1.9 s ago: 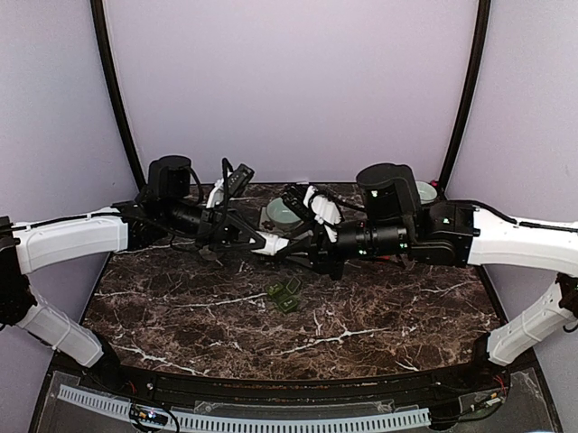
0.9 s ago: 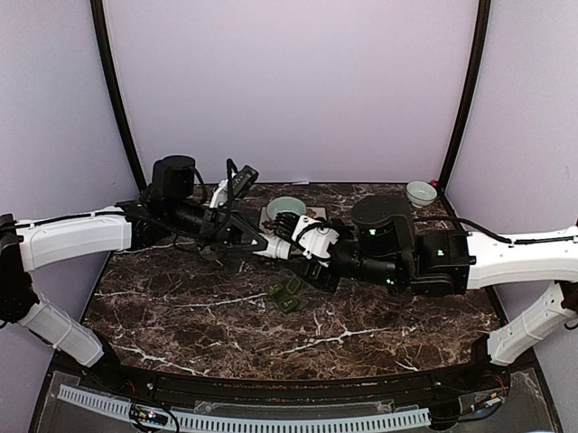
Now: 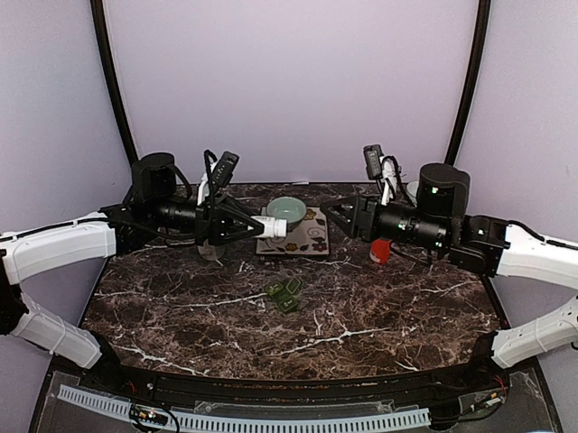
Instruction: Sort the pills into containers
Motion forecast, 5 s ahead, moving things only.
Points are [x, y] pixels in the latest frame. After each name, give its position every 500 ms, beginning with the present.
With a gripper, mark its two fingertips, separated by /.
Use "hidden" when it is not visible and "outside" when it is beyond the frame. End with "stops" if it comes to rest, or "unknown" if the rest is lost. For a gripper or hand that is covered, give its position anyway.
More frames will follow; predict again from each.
robot's right gripper: [321, 208]/[332, 205] [300, 213]/[307, 223] [290, 222]/[295, 234] [282, 220]/[286, 231] [277, 228]/[279, 233] [275, 234]/[278, 232] [279, 241]/[283, 232] [278, 244]/[284, 228] [285, 251]/[294, 228] [301, 227]/[311, 222] [301, 209]/[304, 222]

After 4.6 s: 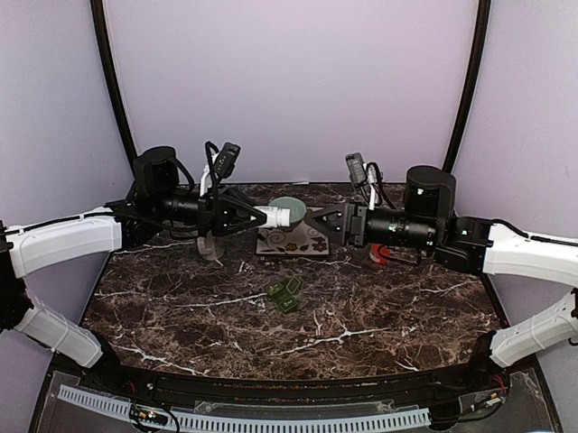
robot's right gripper: [306, 219]/[314, 218] [300, 209]/[303, 222] [292, 210]/[295, 224] [284, 207]/[287, 222] [279, 216]/[281, 225] [277, 222]/[280, 223] [277, 236]/[281, 228] [279, 235]/[283, 225] [279, 230]/[283, 218] stops

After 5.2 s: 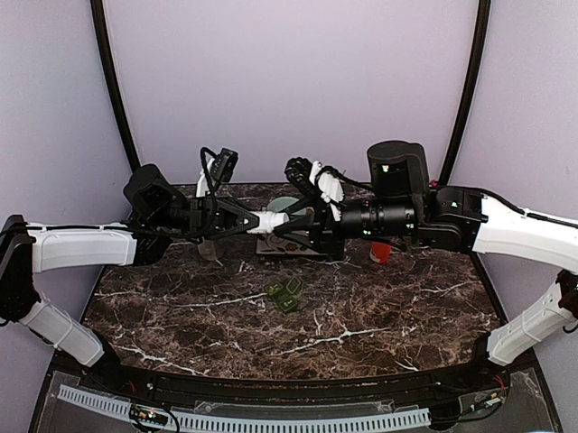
robot's right gripper: [276, 230]/[281, 217] [276, 235]/[283, 214] [276, 236]/[285, 211] [276, 238]/[286, 213] [277, 241]/[287, 216] [279, 247]/[290, 226] [311, 212]/[321, 218] [305, 200]/[309, 216] [293, 208]/[297, 224] [283, 208]/[288, 224] [277, 218]/[281, 226]

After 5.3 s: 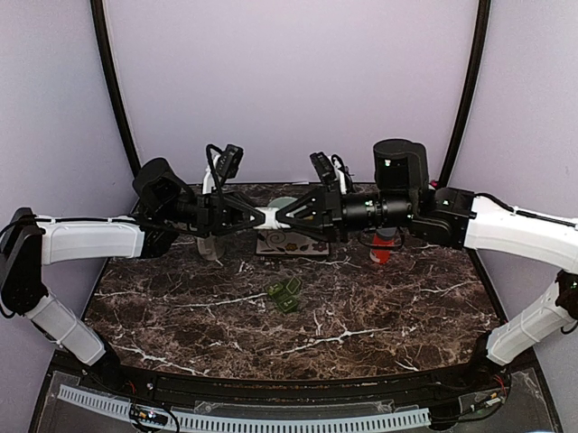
white pill bottle: [271, 218] [269, 216] [268, 211] [266, 216] [260, 229] [253, 240] [254, 255] [256, 269] [258, 278] [260, 282] [263, 286]
white bottle cap: [286, 218] [286, 216] [292, 212] [297, 208] [307, 207] [316, 210] [321, 210] stops
robot's left gripper: [269, 216]/[263, 219] [268, 214]/[261, 216] [267, 212]/[260, 213] [265, 215]/[258, 217] [259, 229]/[254, 230] [250, 240]/[247, 242] [251, 254]/[250, 255] [253, 268]/[254, 269] [254, 281]/[255, 282] [256, 288]/[257, 289] [260, 286]/[262, 287]
robot's right gripper: [278, 218]/[283, 224] [280, 220]/[285, 215] [286, 220]/[290, 212] [290, 214]/[295, 206] [299, 214]/[304, 206] [306, 217]/[313, 210] [312, 217]/[319, 209] stops

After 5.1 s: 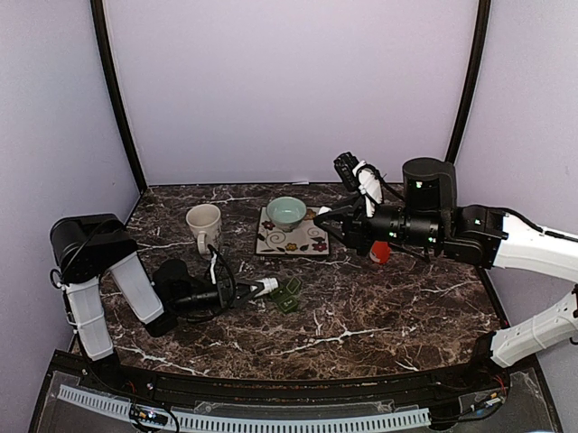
white pill bottle: [263, 287] [265, 290] [265, 291] [266, 292] [265, 290] [265, 282] [264, 273] [257, 258] [244, 236] [230, 214] [219, 204]
white bottle cap: [324, 214] [325, 214] [325, 214] [325, 214] [325, 213] [325, 212] [325, 210] [318, 205] [302, 195] [287, 186] [267, 190]
robot's left gripper: [260, 286]/[263, 287] [262, 289]/[264, 289] [262, 291]/[264, 291] [262, 291]/[265, 291] [263, 292]/[266, 292] [263, 291]/[266, 291] [262, 286]/[264, 286] [260, 254]/[260, 256] [248, 219]/[245, 222] [234, 207]/[229, 210] [216, 201]/[207, 205]
robot's right gripper: [315, 219]/[322, 212] [316, 219]/[323, 212] [316, 219]/[323, 212] [316, 219]/[323, 212] [316, 219]/[323, 212] [317, 219]/[323, 211] [317, 220]/[324, 212] [315, 208]/[322, 201] [308, 191]/[314, 185] [287, 185]/[293, 178] [249, 200]/[256, 193]

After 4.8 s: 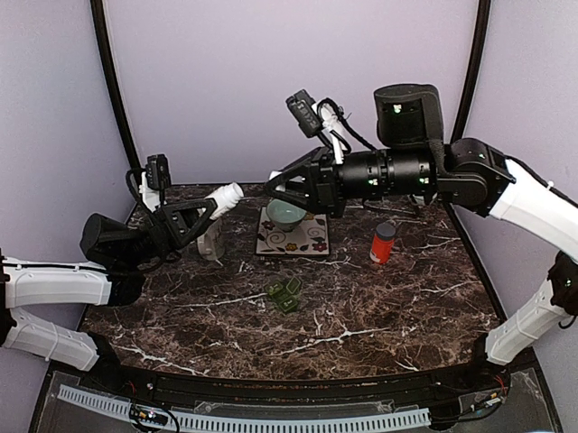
white pill bottle: [222, 201] [214, 208] [213, 217] [213, 222] [213, 224] [214, 226] [215, 229] [216, 231] [217, 232] [217, 231] [217, 226]
white bottle cap: [278, 180] [252, 203] [242, 215] [238, 217] [237, 219] [237, 221] [238, 224] [239, 227] [241, 229] [241, 227] [239, 222]
robot's left gripper: [222, 199]/[215, 203] [214, 207]/[205, 211] [215, 215]/[205, 219] [217, 220]/[206, 225] [217, 223]/[207, 228] [218, 224]/[208, 228] [220, 226]/[210, 231] stops
robot's right gripper: [265, 189]/[271, 182] [240, 212]/[247, 203] [231, 225]/[238, 216] [228, 222]/[235, 213] [225, 229]/[232, 220] [225, 231]/[232, 221] [227, 235]/[234, 225] [230, 239]/[236, 229] [231, 242]/[237, 232] [229, 240]/[235, 230] [228, 238]/[234, 228]

